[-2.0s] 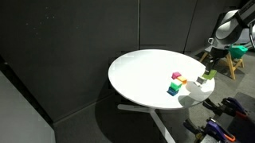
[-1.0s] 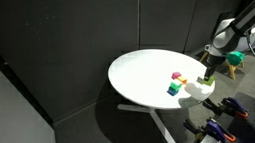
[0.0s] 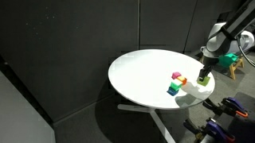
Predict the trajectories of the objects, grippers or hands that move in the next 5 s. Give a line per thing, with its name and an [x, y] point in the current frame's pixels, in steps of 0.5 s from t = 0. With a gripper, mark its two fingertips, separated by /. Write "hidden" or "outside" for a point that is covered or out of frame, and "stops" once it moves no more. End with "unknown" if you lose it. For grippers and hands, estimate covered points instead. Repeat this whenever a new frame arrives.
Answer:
lime green block: [203, 81] [203, 81] [200, 81] [197, 81] [194, 82] [192, 82] [191, 82] [190, 82] [189, 81] [189, 82] [186, 86]
gripper: [205, 78]/[201, 81] [204, 79]/[201, 81] [202, 78]/[198, 81] [198, 79]/[194, 82] [196, 80]/[191, 82] [194, 80]/[189, 82] [192, 80]/[188, 82] stops

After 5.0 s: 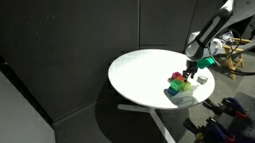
gripper: [192, 79]/[186, 82] [193, 77]/[185, 81] [193, 76]/[185, 80] [194, 74]/[186, 77] [196, 70]/[188, 73] [199, 66]/[191, 70] [205, 65]/[195, 68] [214, 63]/[203, 66] [222, 57]/[213, 60] [233, 52]/[224, 55] [243, 46]/[234, 49]

